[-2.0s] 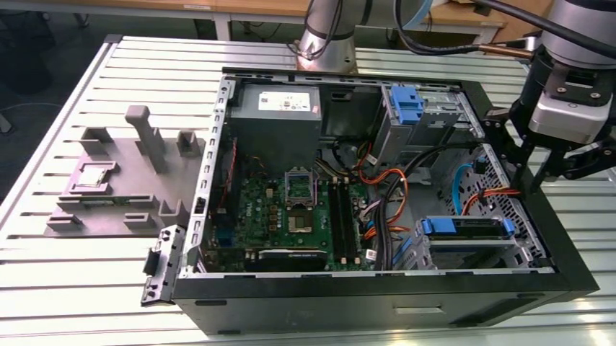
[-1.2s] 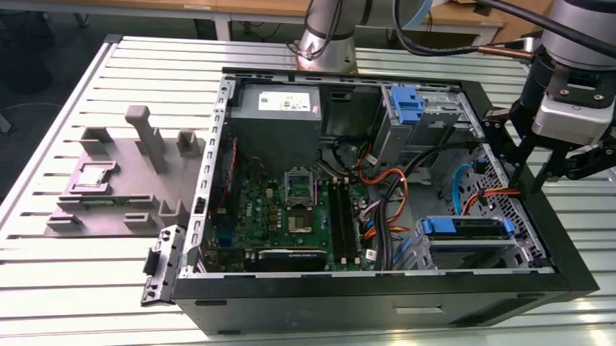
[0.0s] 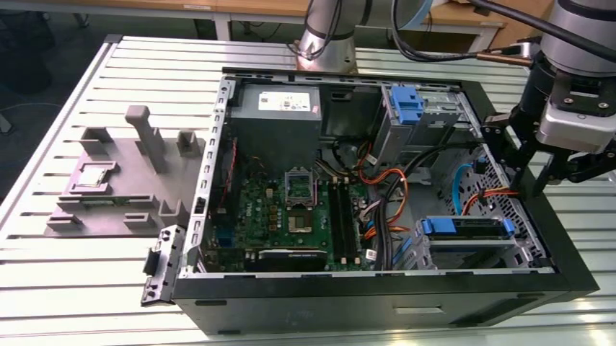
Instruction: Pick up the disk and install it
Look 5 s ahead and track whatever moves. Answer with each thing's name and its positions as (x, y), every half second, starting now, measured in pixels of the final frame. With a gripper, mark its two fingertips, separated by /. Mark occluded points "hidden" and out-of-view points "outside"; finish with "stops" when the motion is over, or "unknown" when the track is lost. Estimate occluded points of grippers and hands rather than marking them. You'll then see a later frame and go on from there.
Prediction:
black robot gripper: (512, 191)/(532, 196) (513, 192)/(532, 197) (515, 193)/(530, 197) (519, 195)/(526, 197) (521, 193)/(527, 195) (517, 193)/(523, 195) (512, 194)/(519, 196) (512, 196)/(518, 198) stops

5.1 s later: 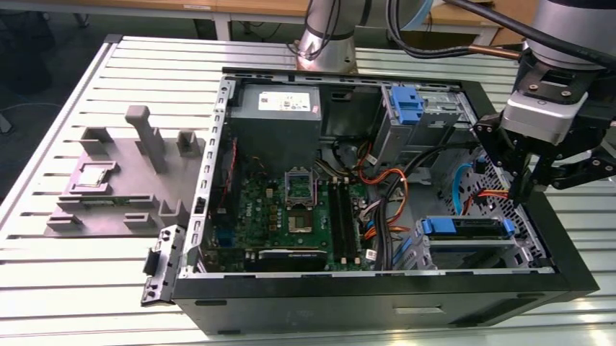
black robot gripper: (511, 199)/(518, 202) (511, 199)/(518, 202) (511, 200)/(518, 203) (510, 202)/(516, 206) (508, 206)/(513, 210) (506, 209)/(511, 213) (503, 211)/(508, 215) (501, 214)/(506, 217) (499, 216)/(504, 219) (496, 217)/(501, 221) (493, 218)/(498, 222)

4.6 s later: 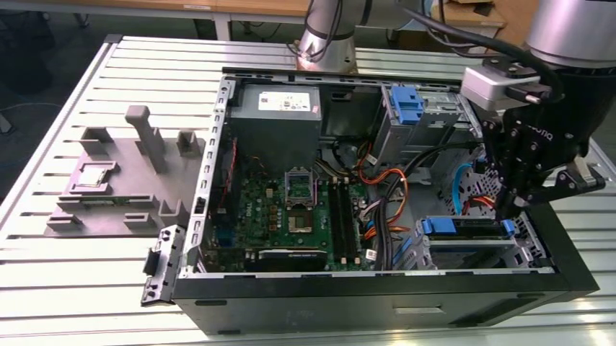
black robot gripper: (496, 217)/(500, 221) (492, 218)/(497, 222) (489, 218)/(494, 222) (488, 218)/(492, 222) (486, 218)/(491, 221) (484, 217)/(489, 221) stops

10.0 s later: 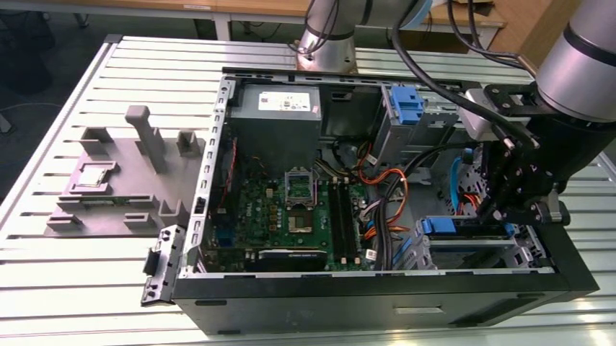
black robot gripper: (476, 219)/(481, 223) (476, 218)/(482, 224) (475, 216)/(483, 224) (475, 215)/(483, 224) (477, 214)/(485, 223) (479, 212)/(486, 222) (480, 211)/(488, 220) stops

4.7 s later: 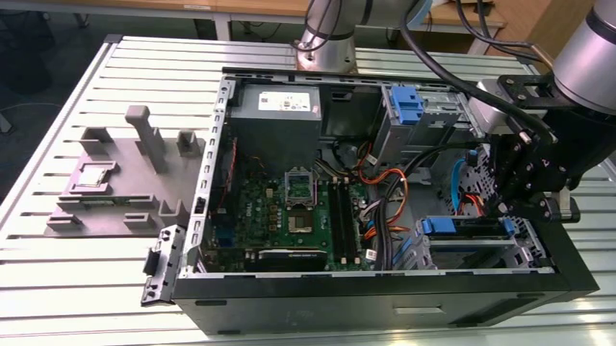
black robot gripper: (483, 209)/(491, 219) (483, 207)/(490, 218) (482, 205)/(490, 216) (481, 201)/(489, 211) (479, 194)/(487, 204) (478, 187)/(485, 198) (476, 180)/(484, 191) (473, 172)/(481, 182) (470, 164)/(478, 174) (467, 158)/(475, 168) (466, 154)/(473, 164)

